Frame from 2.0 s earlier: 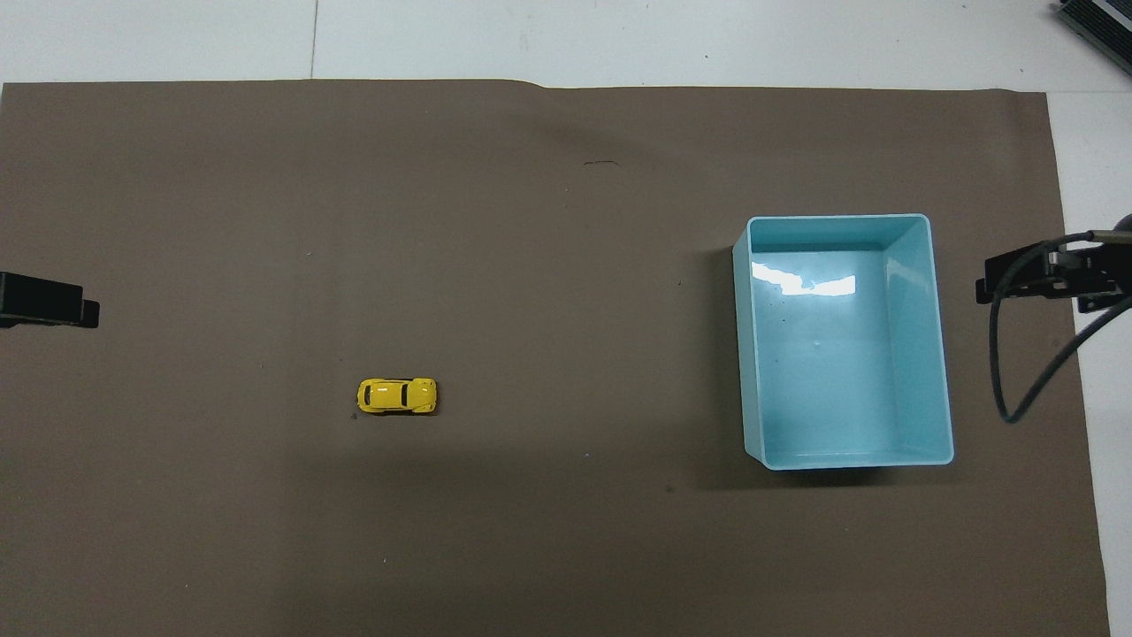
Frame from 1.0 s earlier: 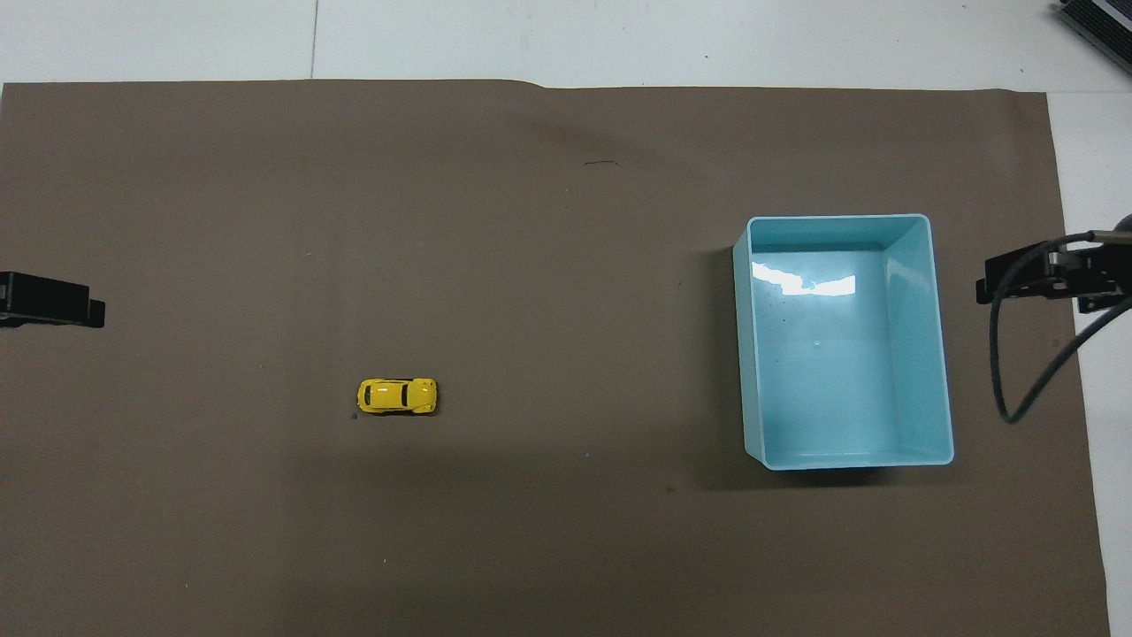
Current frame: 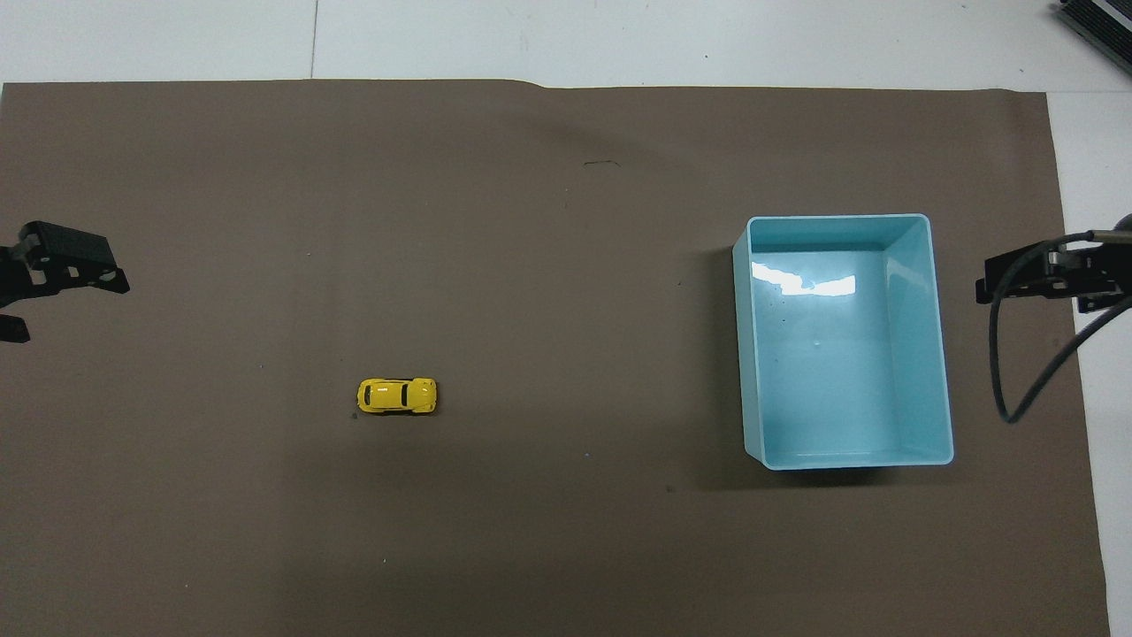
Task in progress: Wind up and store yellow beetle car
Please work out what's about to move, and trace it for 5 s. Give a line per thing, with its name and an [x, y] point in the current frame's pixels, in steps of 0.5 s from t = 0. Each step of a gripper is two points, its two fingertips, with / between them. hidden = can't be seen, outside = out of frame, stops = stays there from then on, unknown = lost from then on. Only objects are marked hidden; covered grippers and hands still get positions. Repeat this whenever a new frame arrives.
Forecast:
robot's left gripper: [115, 281]/[20, 328] [163, 278]/[106, 359] [180, 286]/[169, 370] [187, 285]/[209, 359] [211, 284]/[251, 344] [299, 303]/[337, 353] [381, 337]/[408, 393] [412, 381]/[422, 444] [399, 374]/[413, 436] [386, 366]/[402, 427] [394, 383]/[403, 417]

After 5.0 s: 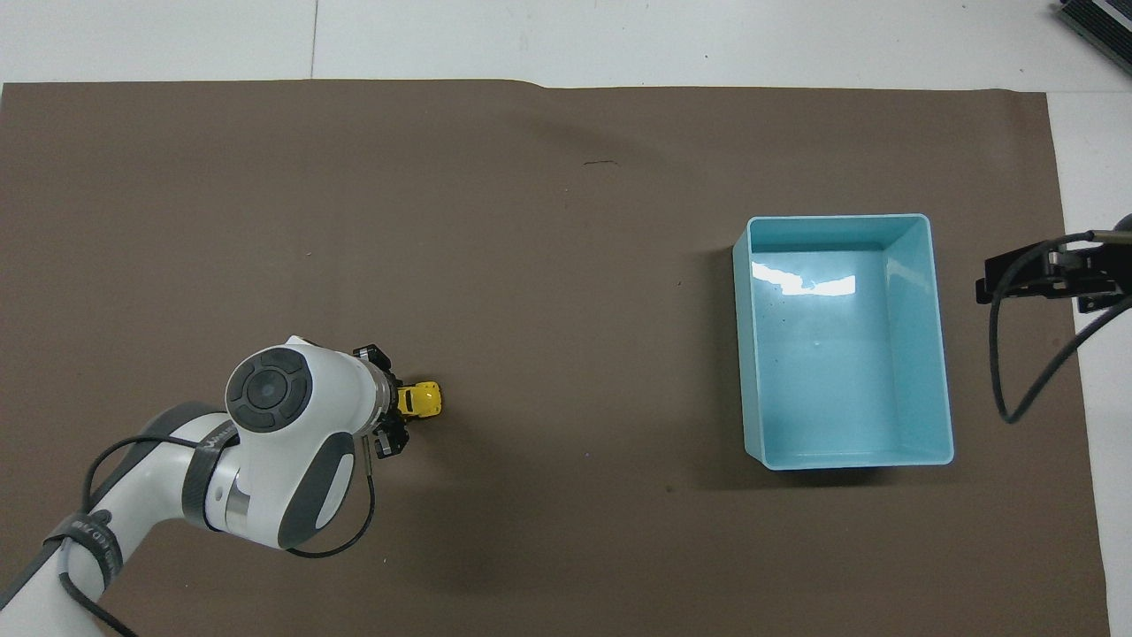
yellow beetle toy car: [402, 402] [353, 398] [335, 400] [396, 386] [560, 350] [673, 323] [692, 318] stops
robot's left gripper: [394, 382]/[403, 418] [347, 383]/[354, 412] [320, 384]/[327, 413] [308, 361]/[321, 421] [284, 301]/[302, 370] [249, 249]/[273, 326] [199, 198]/[231, 286] [176, 185]/[187, 281] [204, 194]/[177, 285] [190, 192]/[155, 279] [196, 196]/[131, 262]
robot's right gripper: [1080, 300]/[984, 292] [1080, 300]/[984, 292] [1080, 300]/[984, 292] [1080, 300]/[984, 292] [1080, 300]/[984, 292] [1087, 307]/[991, 298] [1082, 307]/[986, 299] [1044, 301]/[950, 296] [1005, 281]/[914, 264] [922, 289]/[844, 245] [821, 296]/[771, 234]

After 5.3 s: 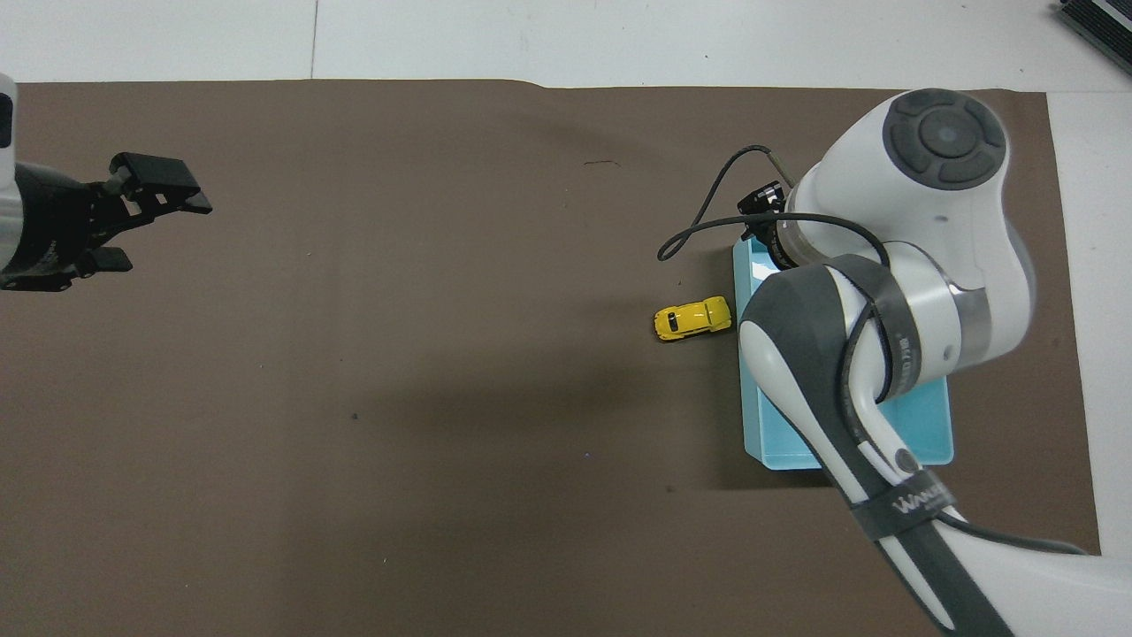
yellow beetle toy car: [692, 318] [692, 318] [692, 318] hidden hidden hidden [744, 283] [806, 290] [851, 305] [854, 332] [833, 348]
robot's left gripper: [198, 203]/[122, 255] [204, 279]/[112, 291] [121, 302]/[22, 311] [91, 318]/outside [103, 310]/[1, 311] [108, 312]/[6, 309] [109, 313]/[8, 308] [98, 313]/outside [99, 315]/outside [99, 316]/outside [92, 316]/outside
robot's right gripper: [786, 304]/[749, 239] [724, 312]/[703, 248] [698, 333]/[684, 274] [679, 337]/[669, 301] [673, 337]/[663, 306] [689, 309]/[677, 274] [741, 305]/[711, 277] [830, 309]/[790, 296] [878, 324]/[840, 320] [877, 346]/[841, 349] [855, 365]/[821, 369]

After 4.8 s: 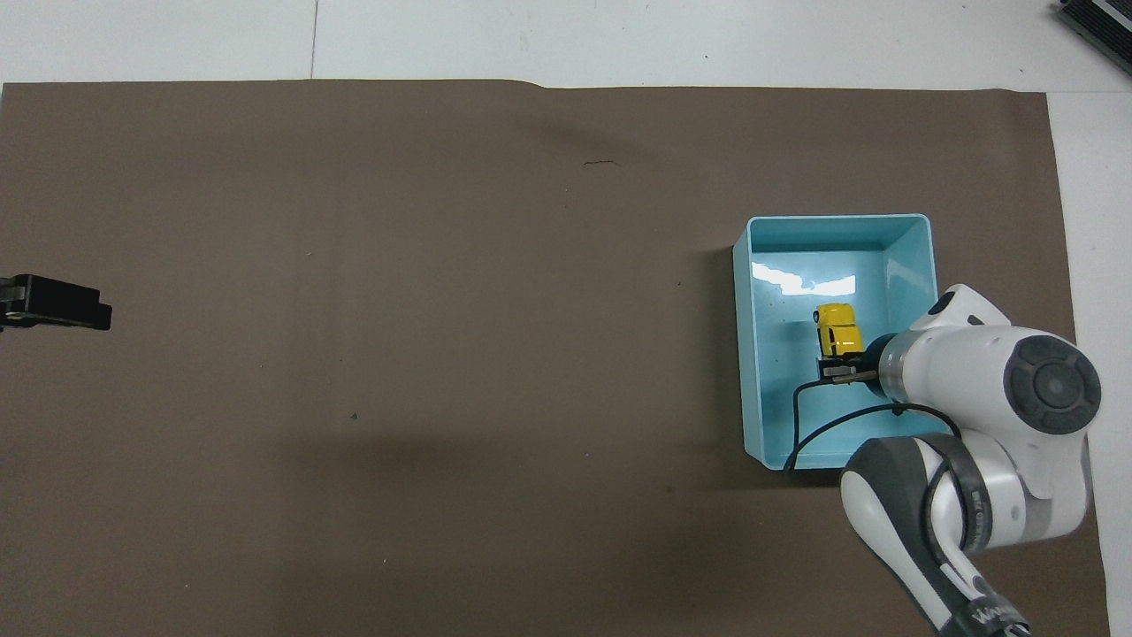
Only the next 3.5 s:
yellow beetle toy car: [840, 341] [819, 361] stops
robot's right gripper: [861, 357]/[826, 361] [838, 376]/[806, 381] [836, 379]/[800, 384] [882, 355]/[816, 363] [977, 315]/[898, 316] [1048, 315]/[955, 309] [1083, 327]/[984, 318] [1076, 322]/[977, 314]

